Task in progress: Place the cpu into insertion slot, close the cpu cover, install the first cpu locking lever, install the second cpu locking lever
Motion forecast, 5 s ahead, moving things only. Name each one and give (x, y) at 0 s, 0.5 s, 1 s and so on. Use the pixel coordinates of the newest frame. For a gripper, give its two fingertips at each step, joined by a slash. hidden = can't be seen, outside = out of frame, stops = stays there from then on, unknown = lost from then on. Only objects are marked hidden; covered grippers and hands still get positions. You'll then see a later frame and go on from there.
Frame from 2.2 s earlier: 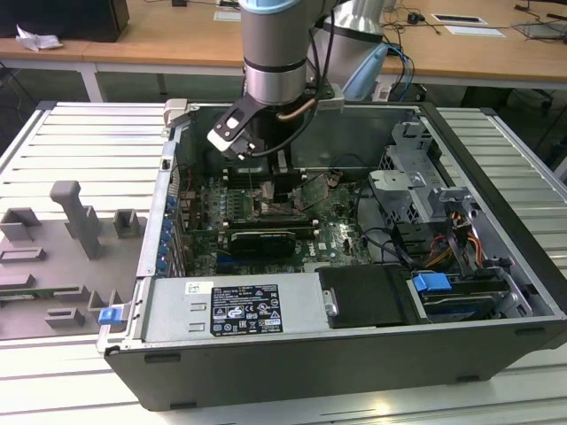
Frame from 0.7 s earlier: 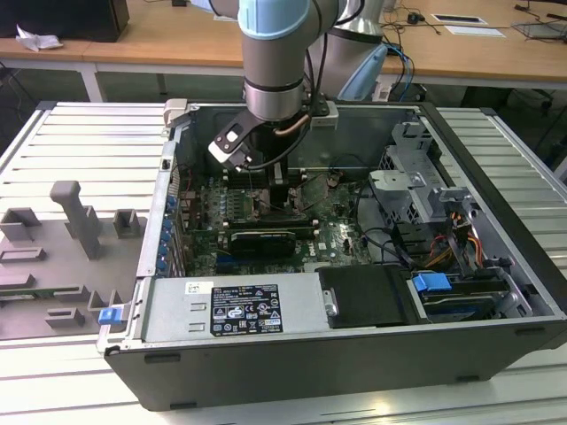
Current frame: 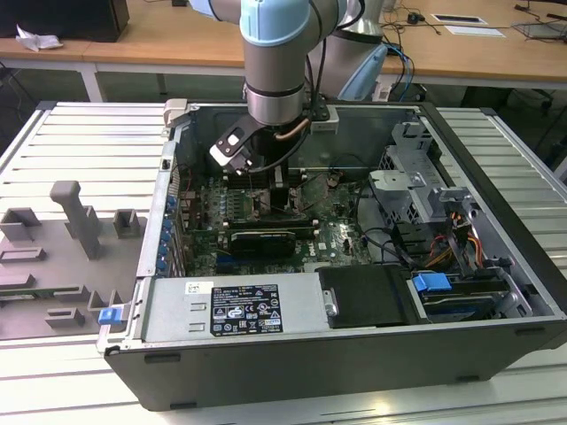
gripper: (278, 214)/(276, 196) (278, 215)/(276, 197) (278, 216)/(276, 198) (278, 216)/(276, 197) (278, 215)/(276, 195) (278, 213)/(276, 192) (278, 205)/(277, 203) (278, 202)/(278, 202) (279, 201)/(279, 200) (280, 194)/(280, 194) (280, 192)/(280, 192)

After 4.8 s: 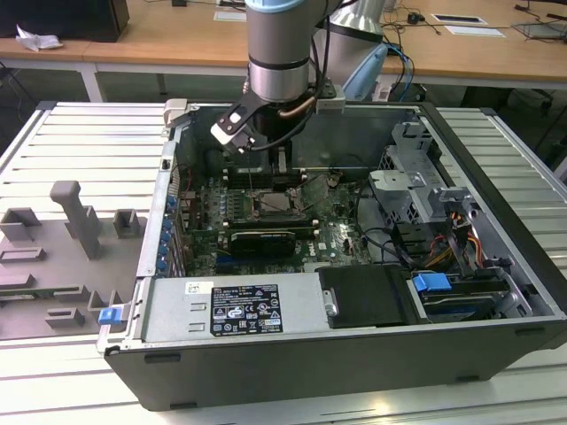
gripper: (280, 193)/(280, 193) (280, 192)/(280, 191) (280, 191)/(280, 191) (280, 191)/(280, 191) (281, 191)/(281, 191) (281, 191)/(281, 191) (285, 191)/(285, 191) (286, 189)/(286, 189) (289, 185)/(289, 185) (299, 185)/(299, 185) (303, 185)/(303, 185)

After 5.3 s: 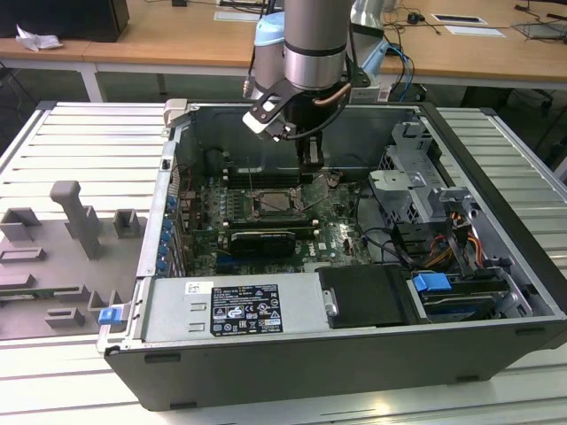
gripper: (306, 185)/(306, 185) (310, 185)/(310, 185) (316, 185)/(316, 184) (325, 184)/(325, 184) (330, 184)/(330, 183) (334, 183)/(334, 183) (336, 184)/(336, 184) (338, 185)/(338, 185) (338, 187)/(338, 186) (331, 187)/(331, 187) (325, 188)/(325, 187)

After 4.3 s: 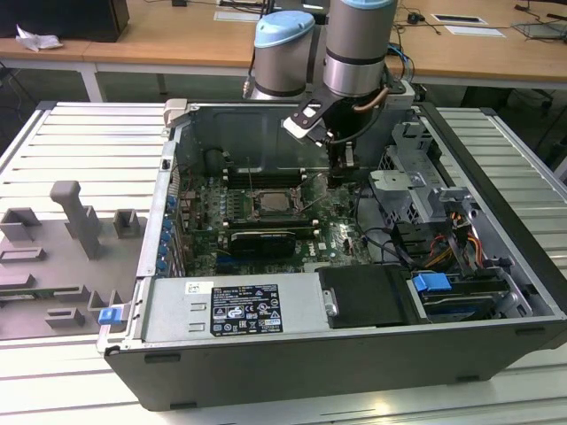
metal CPU socket cover: (313, 191) (309, 189) (306, 187) (303, 186) (300, 185) (299, 185) (298, 185) (298, 185) (297, 185) (296, 185) (292, 188)
thin metal locking lever: (309, 182) (306, 179) (304, 178) (301, 177) (298, 176) stops
gripper: (334, 187)/(334, 187) (327, 187)/(327, 187) (323, 188)/(323, 188) (319, 189)/(319, 188) (314, 189)/(314, 189) (312, 189)/(312, 189) (311, 189)/(311, 189) (311, 190)/(311, 189) (310, 190)/(310, 189) stops

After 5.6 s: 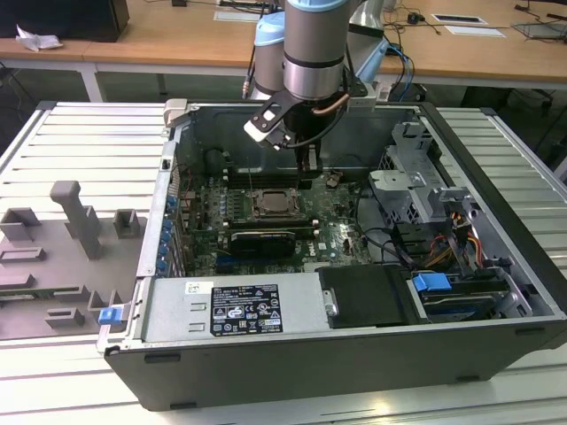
thin metal locking lever: (299, 176) (297, 176) (296, 175) (294, 175) (291, 175) (289, 175) (287, 175) (286, 176) (283, 176) stops
gripper: (304, 190)/(304, 190) (303, 190)/(303, 190) (301, 191)/(301, 190) (300, 191)/(300, 190) (296, 191)/(296, 191) (294, 191)/(294, 191) (293, 192)/(293, 191) (292, 192)/(292, 192) (291, 192)/(291, 192) (285, 193)/(285, 193) (281, 193)/(281, 193)

